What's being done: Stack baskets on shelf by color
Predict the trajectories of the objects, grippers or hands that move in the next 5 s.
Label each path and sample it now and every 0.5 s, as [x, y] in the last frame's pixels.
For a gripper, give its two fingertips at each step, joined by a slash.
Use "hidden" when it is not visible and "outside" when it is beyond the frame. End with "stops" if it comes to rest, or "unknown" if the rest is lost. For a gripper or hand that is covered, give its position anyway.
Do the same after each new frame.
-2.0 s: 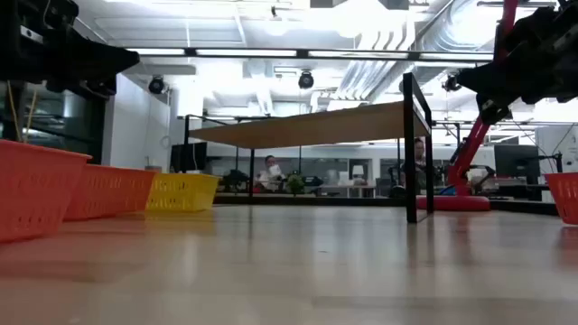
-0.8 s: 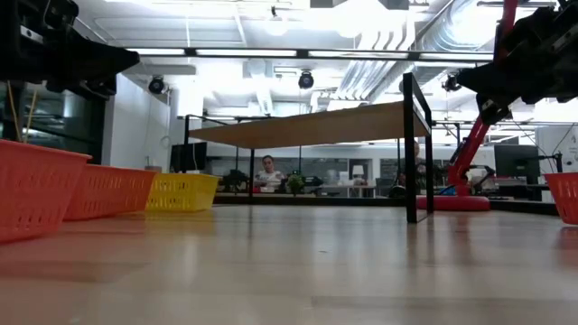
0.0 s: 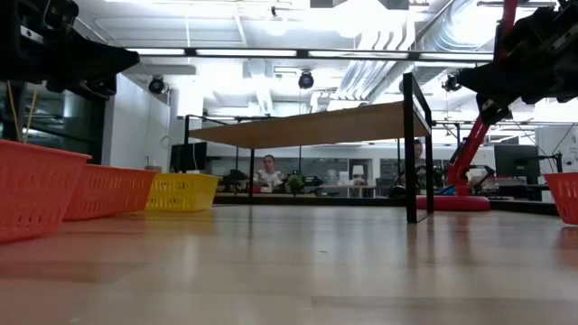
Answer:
robot's left gripper: [137, 58]/[137, 58] [138, 58]/[137, 57] [137, 57]/[137, 57] [138, 57]/[137, 57] [137, 57]/[137, 57] [137, 57]/[137, 57] [138, 57]/[137, 57] [137, 57]/[137, 57] [134, 13]/[134, 13] [155, 72]/[145, 57] [80, 148]/[42, 145]

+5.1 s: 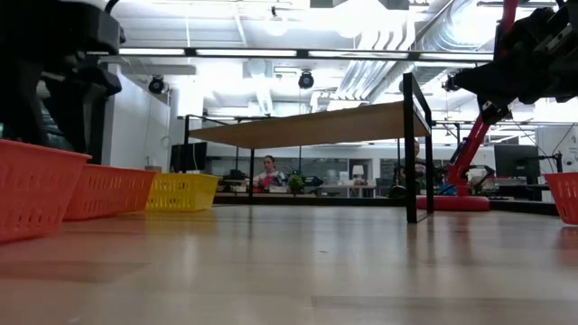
red plastic basket: [92, 191] [92, 191] [84, 148] [148, 69] [218, 66] [241, 98] [243, 109] stops
robot's left gripper: [82, 156]/[44, 157] [70, 188]/[41, 195] [43, 145]/[42, 145] outside [221, 55]/[221, 55] [237, 96]/[237, 96] [233, 109]/[233, 109] [234, 104]/[228, 107] [225, 84]/[218, 88] [210, 8]/outside outside

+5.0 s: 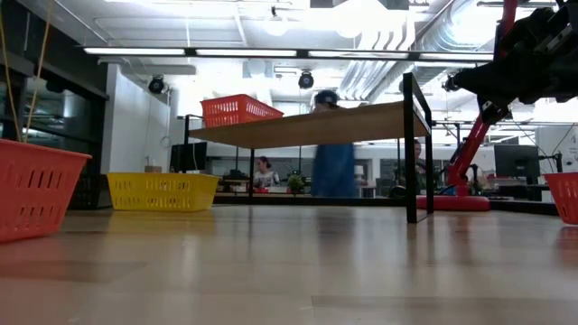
red plastic basket: [11, 190] [11, 190] [11, 190] [11, 190] [11, 190] [11, 190] [16, 189] [73, 151] [160, 87] [248, 23] [248, 43]
robot's left gripper: outside outside outside [78, 81]/[42, 57] [59, 171]/[29, 163] [28, 186]/outside outside [49, 153]/[49, 153] outside [251, 13]/[251, 13] [255, 54]/[255, 54]

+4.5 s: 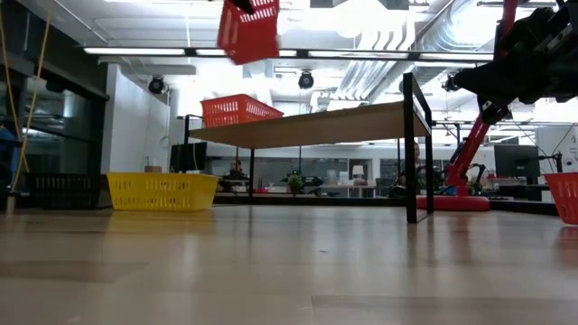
red plastic basket: [248, 23] [248, 43] [247, 63] [247, 83] [240, 103] [240, 103] [240, 103] [240, 101] [240, 99] [242, 99] [242, 104]
robot's left gripper: [251, 13]/[251, 13] [255, 54]/[255, 54] [256, 65]/[256, 65] [257, 64]/[256, 65] [258, 62]/[254, 66] [271, 56]/[271, 56] [263, 60]/[263, 60] [251, 64]/[251, 64] [261, 87]/[261, 87] [260, 76]/[260, 76] [244, 42]/[244, 42]

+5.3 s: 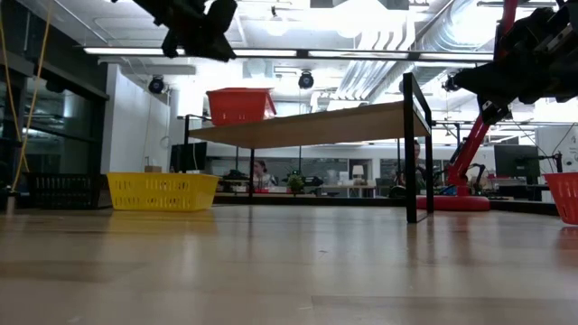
red plastic basket: [241, 107] [241, 107] [240, 108] [236, 108] [230, 108] stops
red plastic basket: [242, 104] [242, 104] [241, 104] [239, 103] [239, 91] [242, 72] [238, 59] [238, 77] [228, 92] [226, 100] [226, 103]
robot's left gripper: [228, 59]/[234, 57] [214, 75]/[230, 70] [212, 92]/[228, 90] [221, 90]/[222, 90] [227, 75]/[228, 75] [235, 53]/[235, 53] [228, 48]/[228, 48] [229, 69]/[229, 69] [219, 79]/[219, 79] [217, 81]/[220, 79] [223, 63]/[233, 53]

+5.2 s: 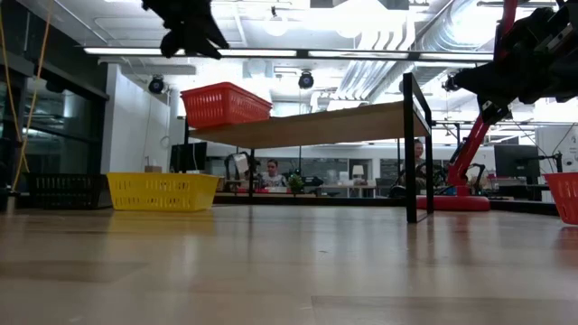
red plastic basket: [576, 199] [576, 199] [576, 199] [576, 199] [576, 199] [576, 199] [576, 199] [576, 199] [576, 199] [576, 192] [570, 176]
robot's left gripper: [221, 56]/[226, 48] [192, 66]/[192, 66] [191, 98]/[191, 98] [200, 101]/[200, 101] [203, 79]/[203, 79] [191, 11]/[191, 11] [178, 22]/[178, 22] stops
robot's right gripper: [455, 81]/[455, 81] [455, 81]/[455, 81] [455, 81]/[455, 81] [455, 81]/[455, 81] [455, 81]/[455, 81] [455, 81]/[455, 81] [449, 71]/[449, 71] [452, 81]/[449, 88] [553, 162]/[547, 167] [576, 186]/[566, 188] [571, 167]/[570, 167]

